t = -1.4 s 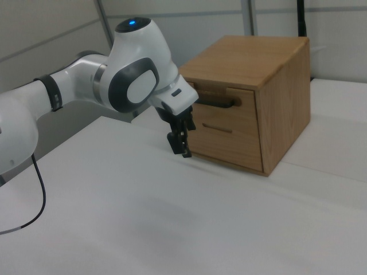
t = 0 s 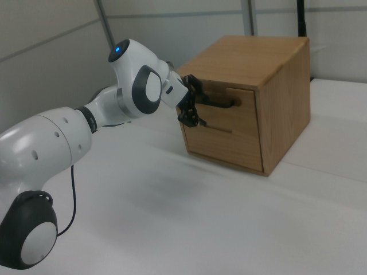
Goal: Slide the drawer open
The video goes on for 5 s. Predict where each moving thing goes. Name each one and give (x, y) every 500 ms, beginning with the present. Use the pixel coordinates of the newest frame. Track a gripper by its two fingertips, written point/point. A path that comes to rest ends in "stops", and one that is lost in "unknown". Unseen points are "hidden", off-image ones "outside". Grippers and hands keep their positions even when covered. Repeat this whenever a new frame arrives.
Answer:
wooden drawer with black handle: (226, 97) (225, 98) (220, 104) (213, 111) (207, 118) (202, 123) (197, 127) (192, 131) (191, 132) (189, 134) (188, 134)
gripper: (207, 123)/(209, 100) (208, 119)/(210, 102) (212, 117)/(212, 114) (209, 121)/(209, 120) (198, 134)/(198, 132) (184, 147)/(185, 145) (178, 152)/(179, 150) (174, 157)/(175, 156) (171, 160)/(172, 159) (167, 169)/(170, 163) (160, 180)/(171, 160)

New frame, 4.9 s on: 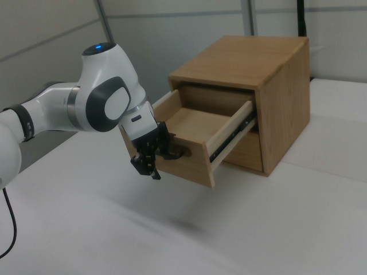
gripper: (161, 179)/(171, 161) (162, 167)/(175, 141) (148, 167)/(157, 142) (124, 153)/(115, 135) (123, 159)/(105, 148) (134, 166)/(112, 155) stops

